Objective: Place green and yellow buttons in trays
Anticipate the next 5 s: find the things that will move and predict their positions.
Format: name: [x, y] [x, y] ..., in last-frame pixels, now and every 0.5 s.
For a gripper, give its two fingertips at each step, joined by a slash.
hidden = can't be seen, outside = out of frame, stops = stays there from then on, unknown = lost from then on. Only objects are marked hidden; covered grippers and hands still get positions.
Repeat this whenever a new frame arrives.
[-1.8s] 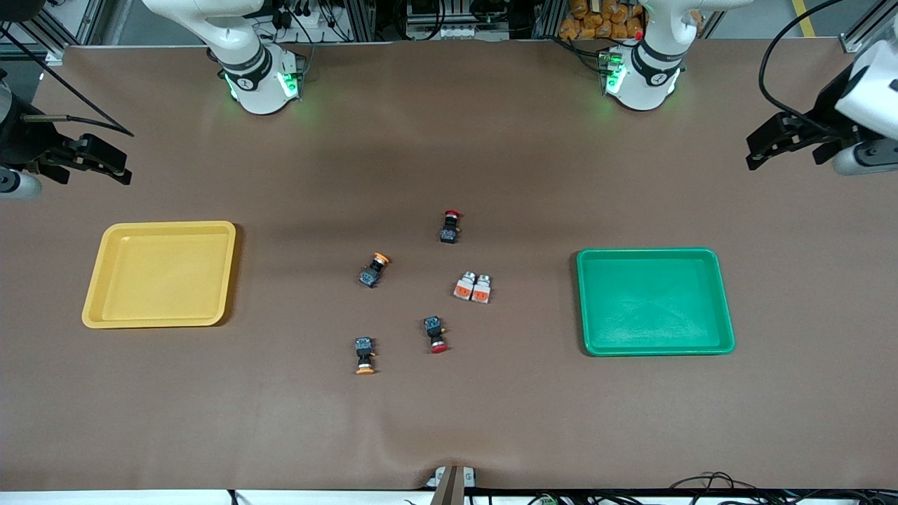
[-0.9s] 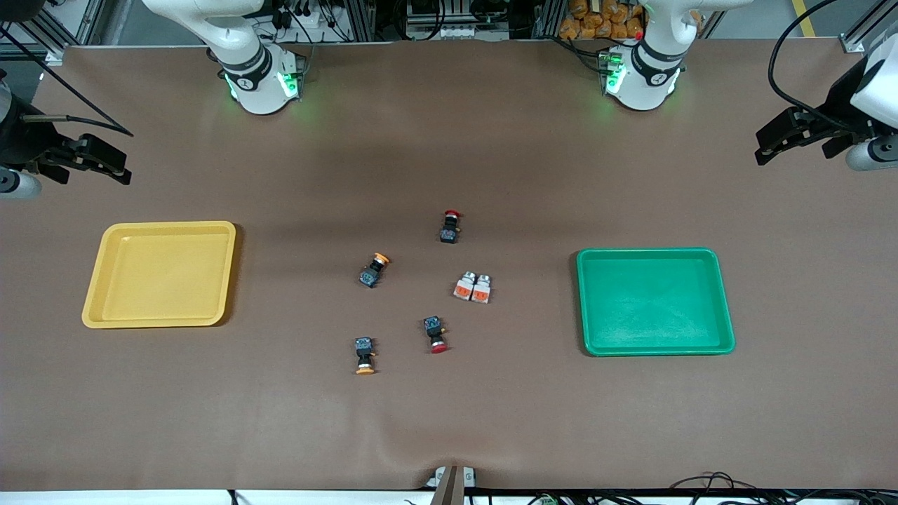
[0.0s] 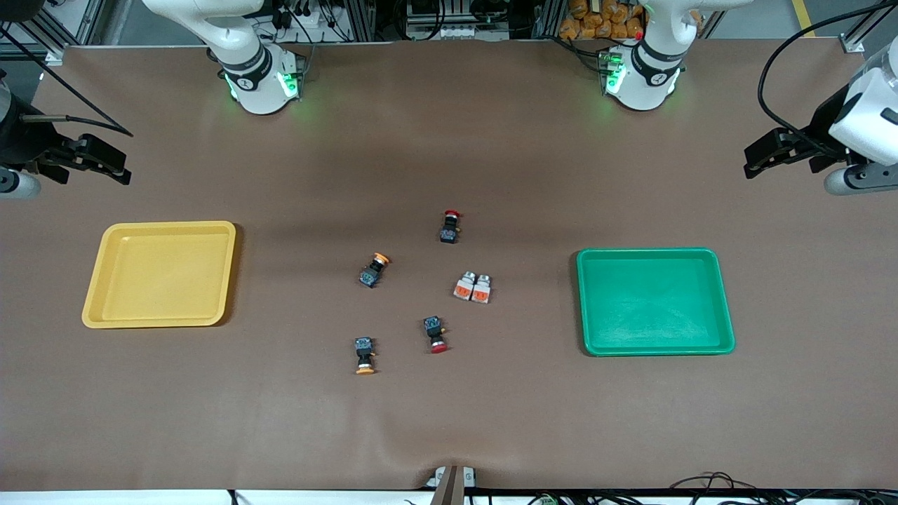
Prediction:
robot's left gripper: [747, 177]/[806, 170] [720, 197]/[777, 190] [634, 242]/[680, 225] [533, 274]/[562, 246] [499, 285]/[516, 253] [484, 292]/[492, 259] [480, 296]/[488, 264] [479, 299]/[487, 268] [477, 307]/[485, 274] [477, 305]/[483, 282] [488, 311]/[491, 299]
robot's right gripper: [70, 179]/[127, 179] [70, 179]/[127, 179] [70, 179]/[127, 179] [67, 179]/[124, 179] [66, 179]/[123, 180] [66, 179]/[123, 180] [67, 180]/[124, 181] [97, 211]/[150, 211] [138, 234]/[190, 230] [193, 266]/[241, 258] [240, 285]/[285, 286]

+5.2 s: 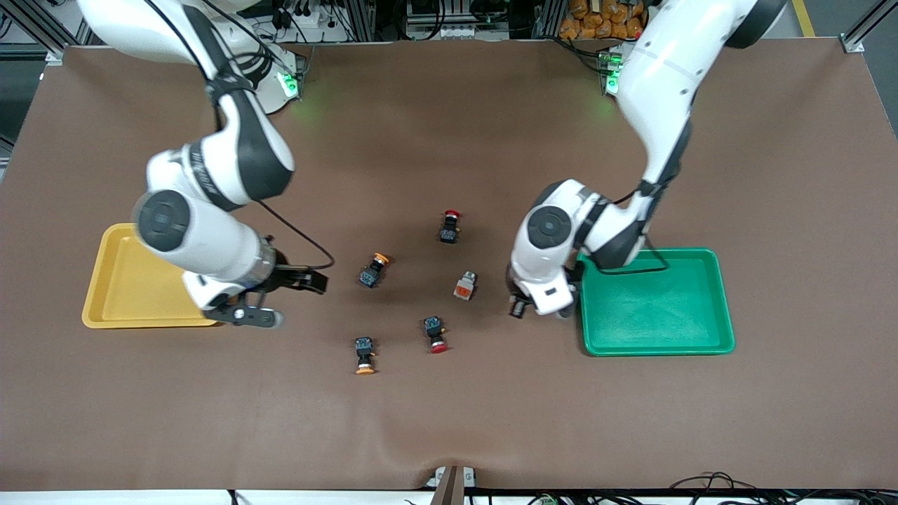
yellow-capped black button: [373, 269] [373, 269] [373, 269] [373, 269] [372, 269] [363, 270] [304, 273] [211, 277] [144, 271] [135, 262] [142, 264]
robot's left gripper: [518, 308]/[522, 295] [604, 294]/[612, 282] [644, 298]/[653, 286] [657, 306]/[669, 293] [638, 315]/[667, 286] [586, 310]/[615, 280] [512, 298]/[543, 274] [466, 283]/[491, 256] [461, 292]/[475, 260] stops
robot's right gripper: [277, 284]/[319, 289] [330, 275]/[368, 285] [338, 274]/[374, 283] [342, 277]/[376, 287] [362, 272]/[384, 280] [359, 275]/[374, 280] [295, 278]/[311, 283] [195, 286]/[211, 287] [131, 280]/[146, 277] [134, 269]/[146, 265] [140, 270]/[153, 266]

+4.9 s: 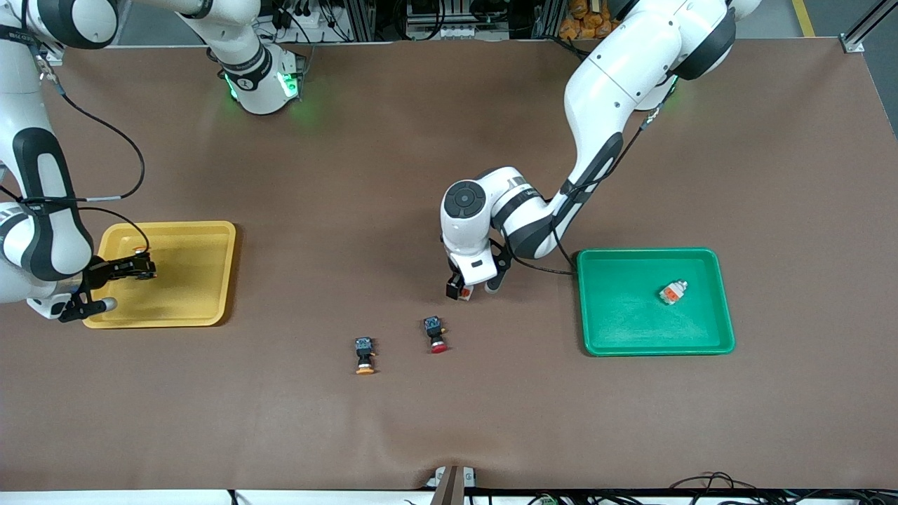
yellow-capped black button: [365, 355] [365, 355] [365, 355] [365, 355] [365, 355] [365, 355] [365, 355] [360, 356] [356, 357] [351, 358] [329, 351]
robot's left gripper: [459, 293]/[473, 262] [458, 295]/[472, 264] [458, 296]/[472, 265] [458, 297]/[471, 266] [458, 300]/[471, 269] [457, 301]/[470, 269] [456, 303]/[469, 272] [457, 302]/[468, 274] [458, 302]/[467, 281] [483, 298]/[494, 276] [558, 290]/[577, 269]
robot's right gripper: [140, 270]/[152, 266] [131, 273]/[159, 264] [151, 277]/[182, 273] [200, 285]/[235, 283] [257, 303]/[295, 299] [324, 342]/[362, 338] [354, 350]/[390, 346] [364, 344]/[400, 339] [354, 348]/[390, 343] [335, 356]/[367, 351] [333, 353]/[347, 351]

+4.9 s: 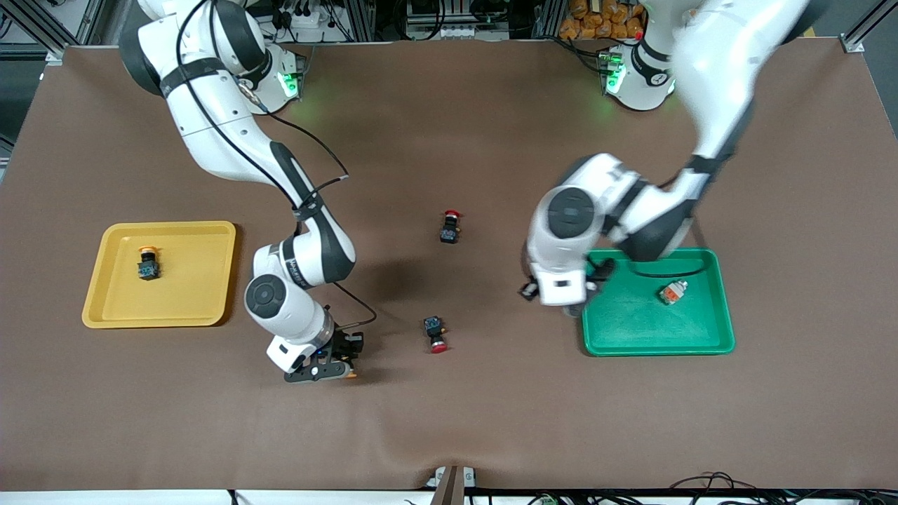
yellow-capped black button: [347, 359] [280, 330] [214, 300] [192, 284] [184, 272] [182, 267] stops
robot's left gripper: [534, 293]/[552, 271] [613, 290]/[634, 274] [626, 300]/[657, 281] [631, 303]/[665, 285] [668, 298]/[713, 286] [692, 296]/[743, 290] [716, 279]/[769, 270] [754, 251]/[807, 239] [751, 238]/[806, 230] [796, 207]/[858, 203] [787, 171]/[847, 165]
robot's right gripper: [341, 356]/[355, 354] [293, 338]/[307, 337] [203, 291]/[217, 290] [185, 262]/[199, 261] [176, 258]/[189, 258] [181, 262]/[193, 262] [174, 263]/[200, 262] [157, 285]/[194, 280] [113, 305]/[157, 297] [112, 311]/[161, 298] [98, 263]/[154, 253]

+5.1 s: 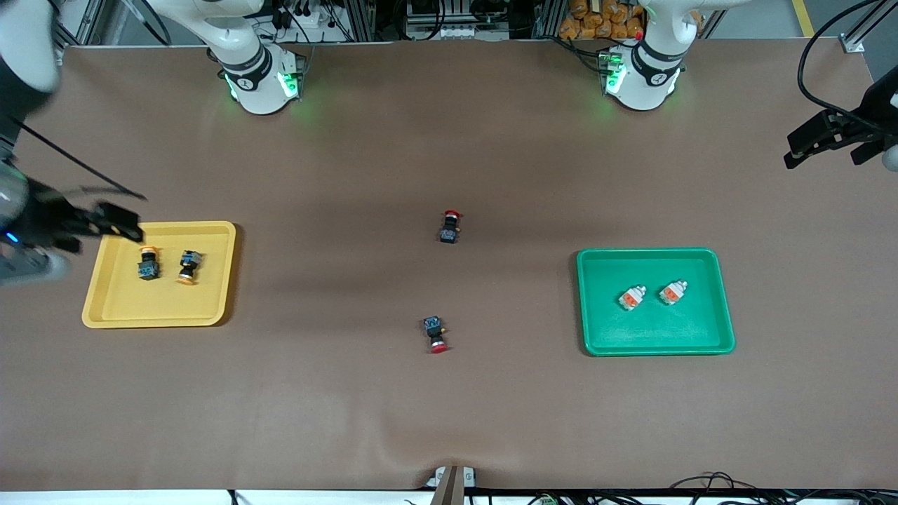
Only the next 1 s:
robot's left gripper: [786, 168]/[847, 162] [782, 148]/[843, 143] [770, 137]/[831, 131]
robot's right gripper: [83, 247]/[141, 238] [68, 193]/[129, 186] [57, 195]/[118, 189]

